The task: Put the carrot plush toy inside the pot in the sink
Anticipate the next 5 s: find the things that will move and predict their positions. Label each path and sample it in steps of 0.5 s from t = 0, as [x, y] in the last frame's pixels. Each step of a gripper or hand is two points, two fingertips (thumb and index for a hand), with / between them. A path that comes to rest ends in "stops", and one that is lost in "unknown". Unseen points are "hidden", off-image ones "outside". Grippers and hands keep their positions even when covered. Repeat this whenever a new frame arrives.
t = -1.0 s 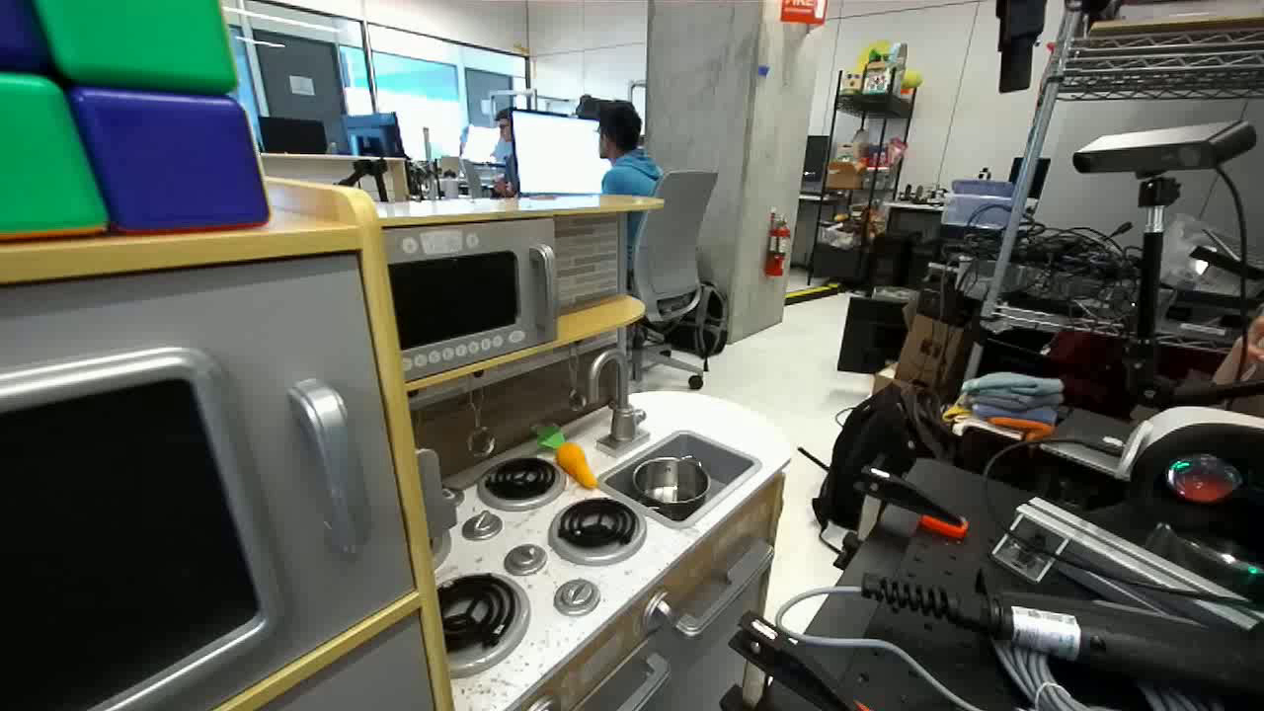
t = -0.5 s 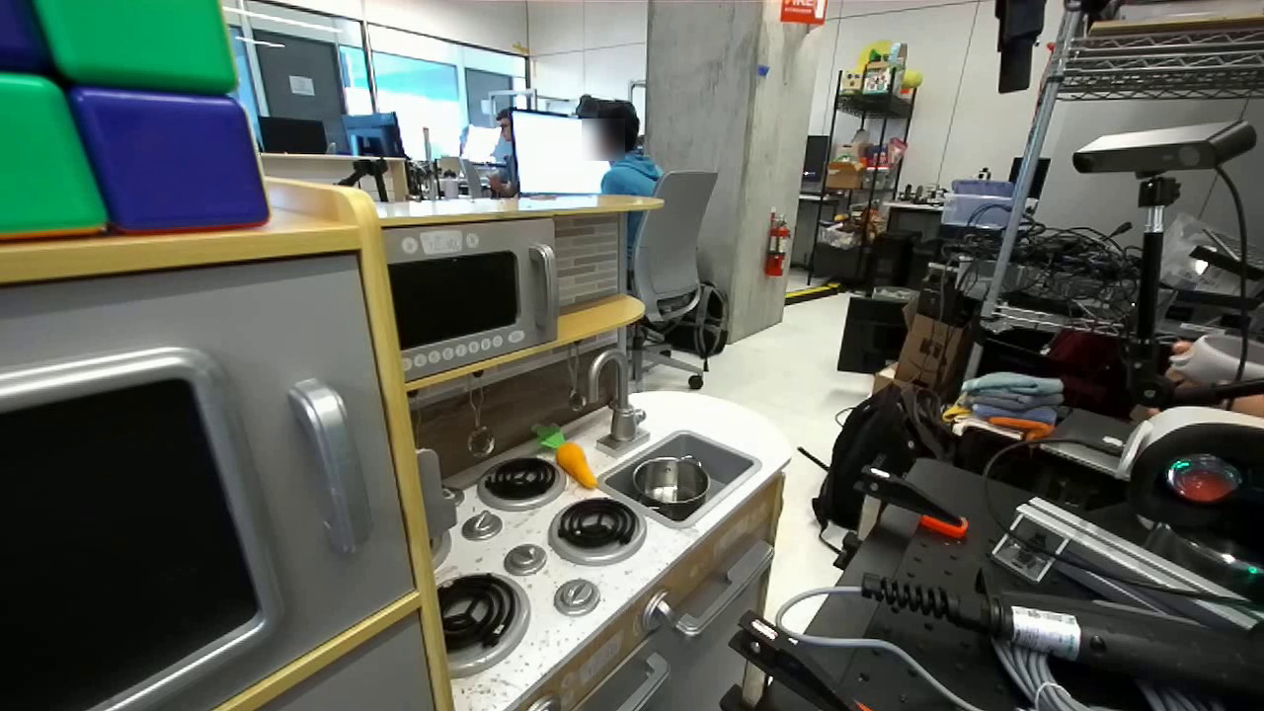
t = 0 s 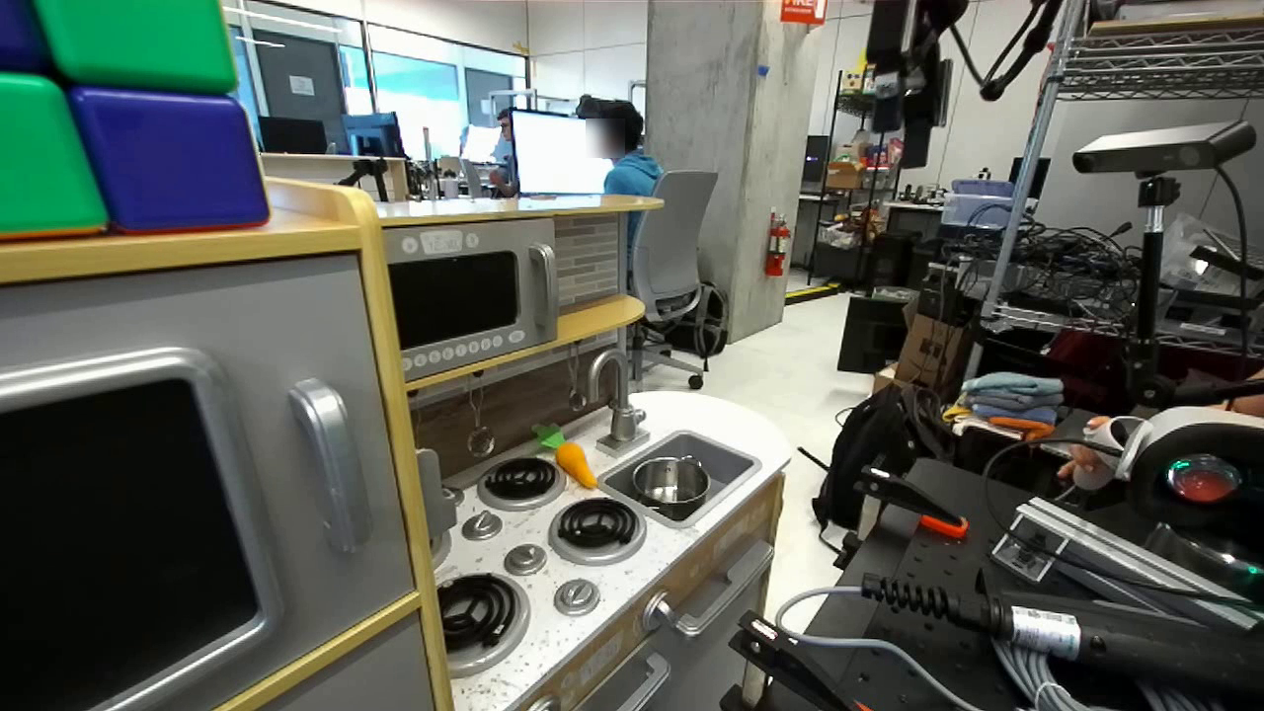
human hand: [1092, 423]/[1063, 470] [1070, 452]/[1033, 483] [1067, 410]/[1048, 444] [1064, 407]/[1047, 440] [1060, 421]/[1040, 449] [1056, 436]/[1032, 460] [1050, 457]/[1022, 485] [1081, 416]/[1053, 441] [1119, 366]/[1089, 386] [1136, 343]/[1108, 362] [1120, 388]/[1096, 409]
gripper: [920, 164]/[895, 132] [800, 242]/[756, 224] [744, 257]/[696, 247] [739, 270]/[689, 262] [705, 307]/[647, 299] [650, 368]/[596, 372] [634, 392]/[583, 402] [617, 420]/[566, 429] [608, 436]/[556, 446] [606, 437]/[554, 447] [613, 456]/[561, 467]

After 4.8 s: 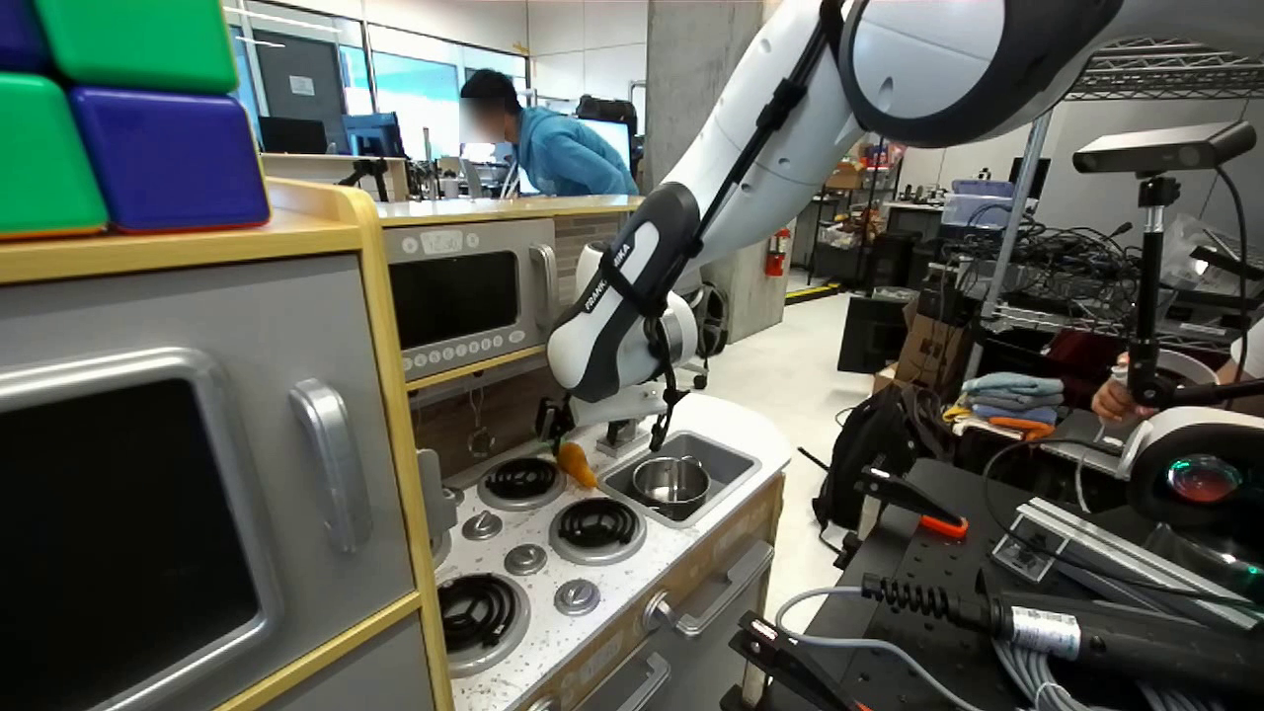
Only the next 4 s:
orange carrot plush toy: [571, 458] [571, 458] hidden hidden hidden [652, 442] [657, 459] [662, 477] [666, 490]
human hand: [1120, 383]/[1096, 405] [1120, 394]/[1096, 416] [1161, 348]/[1131, 379] [1203, 299]/[1167, 341] [1209, 287]/[1195, 323] [1215, 275]/[1221, 306] outside outside outside
gripper: [610, 442]/[559, 452] [606, 474]/[555, 485] [578, 481]/[553, 486] [573, 479]/[569, 480] [601, 447]/[598, 447] [671, 464]/[668, 465] [717, 472]/[708, 476] [728, 452]/[691, 468] [743, 417]/[698, 440]

